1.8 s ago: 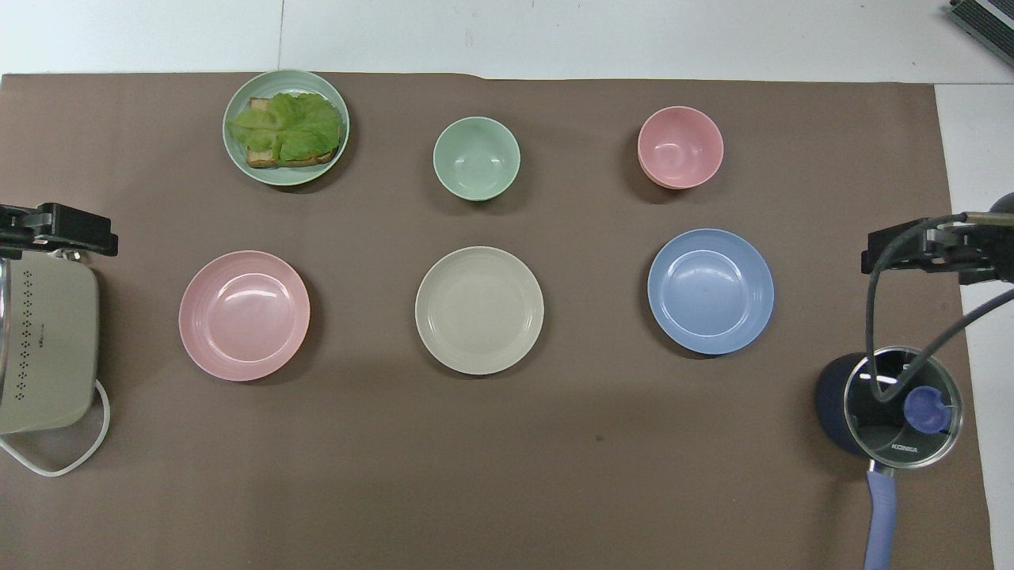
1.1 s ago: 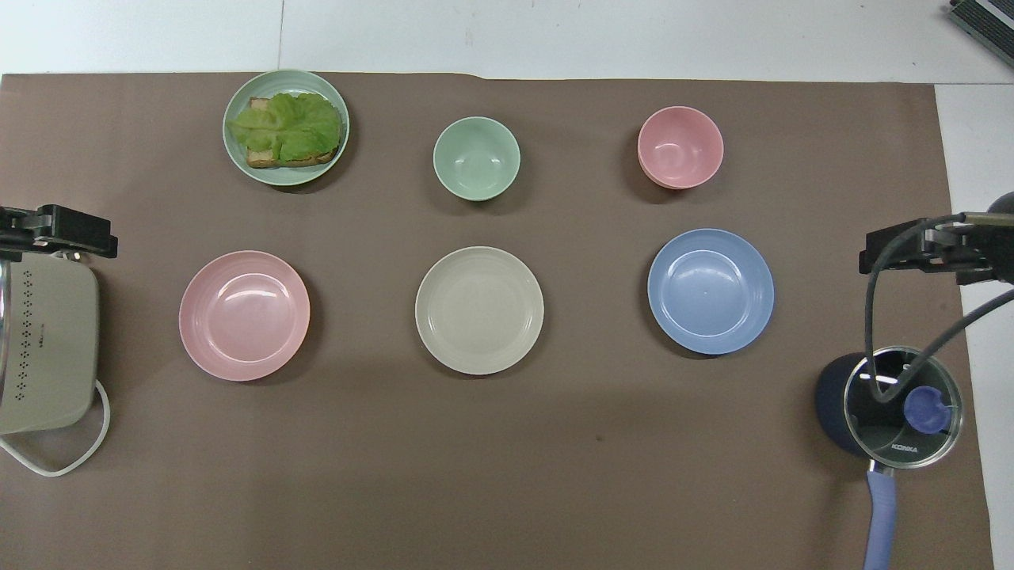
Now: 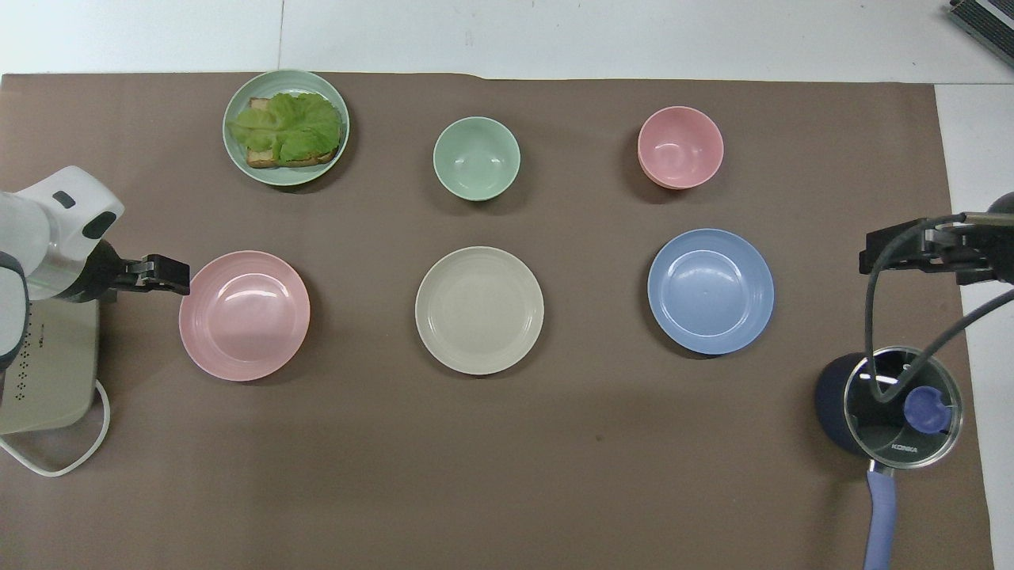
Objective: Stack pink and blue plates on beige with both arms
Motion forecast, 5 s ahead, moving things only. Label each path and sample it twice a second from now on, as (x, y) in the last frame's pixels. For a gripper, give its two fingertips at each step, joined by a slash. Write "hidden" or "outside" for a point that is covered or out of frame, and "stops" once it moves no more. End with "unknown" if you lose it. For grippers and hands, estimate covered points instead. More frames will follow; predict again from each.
pink plate: (244, 315) (244, 315) (244, 315) (248, 318) (253, 321) (268, 318) (368, 302) (450, 306) (478, 310) stops
robot's left gripper: (181, 283)/(111, 291) (207, 291)/(147, 303) (210, 318)/(153, 332) (209, 334)/(175, 344) (192, 345)/(187, 347) (195, 336)/(191, 337) (291, 318)/(287, 319) (413, 328)/(410, 329) (429, 319)/(402, 328) (316, 259)/(262, 280) (195, 229)/(128, 239)

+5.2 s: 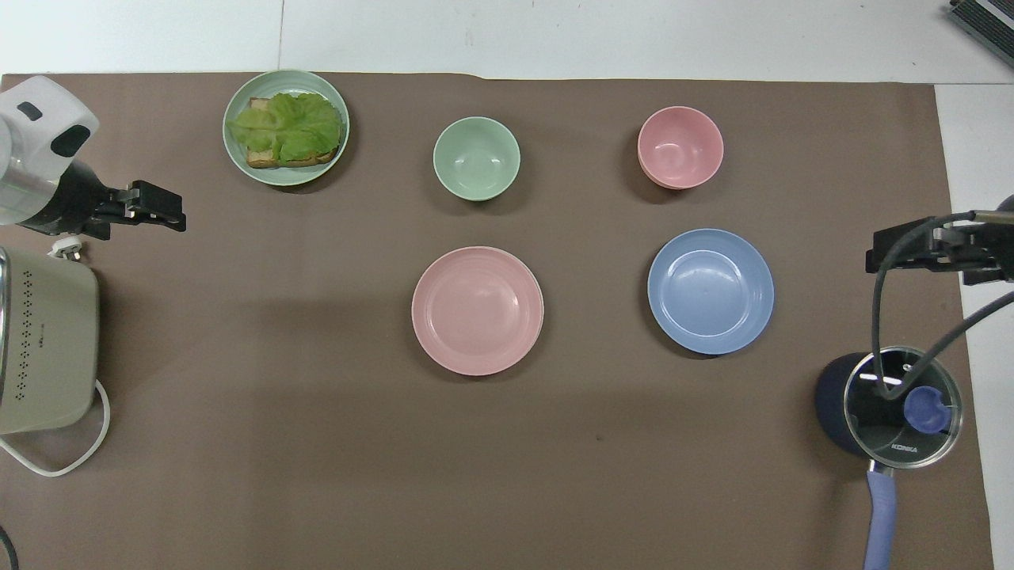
blue plate: (710, 290) (710, 290) (710, 290) (710, 290) (710, 290) (709, 289) (701, 278) (690, 270) (648, 280) (574, 300) (541, 311)
robot's left gripper: (177, 221)/(105, 229) (149, 233)/(66, 239) (124, 233)/(41, 242) stops
robot's right gripper: (966, 273)/(874, 262) (965, 273)/(873, 262) (947, 255)/(859, 245) (848, 243)/(781, 242) (808, 256)/(751, 256) (787, 272)/(748, 273) (759, 275)/(756, 275) (753, 263)/(750, 263) (721, 267)/(718, 267) (641, 288)/(638, 288) (614, 299)/(611, 299)

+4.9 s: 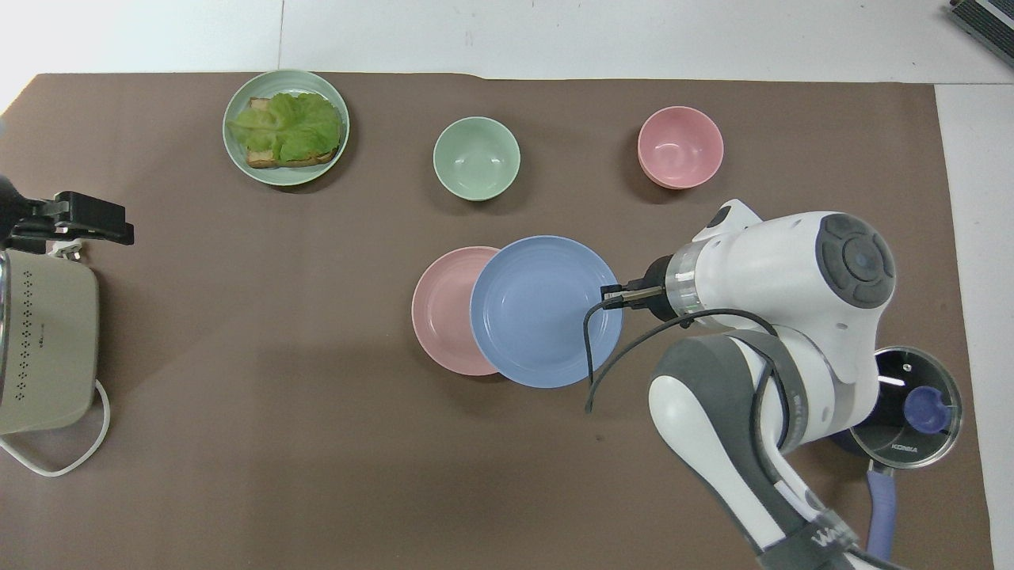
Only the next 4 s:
blue plate: (547, 310) (511, 313) (485, 317) (480, 312) stops
robot's right gripper: (619, 297)/(616, 297) (579, 304)/(576, 304) (552, 308)/(549, 308) (547, 306)/(544, 306) (545, 300)/(543, 300) (548, 295)/(532, 296) (604, 266)/(547, 263) (804, 242)/(732, 234) (947, 250)/(856, 240)

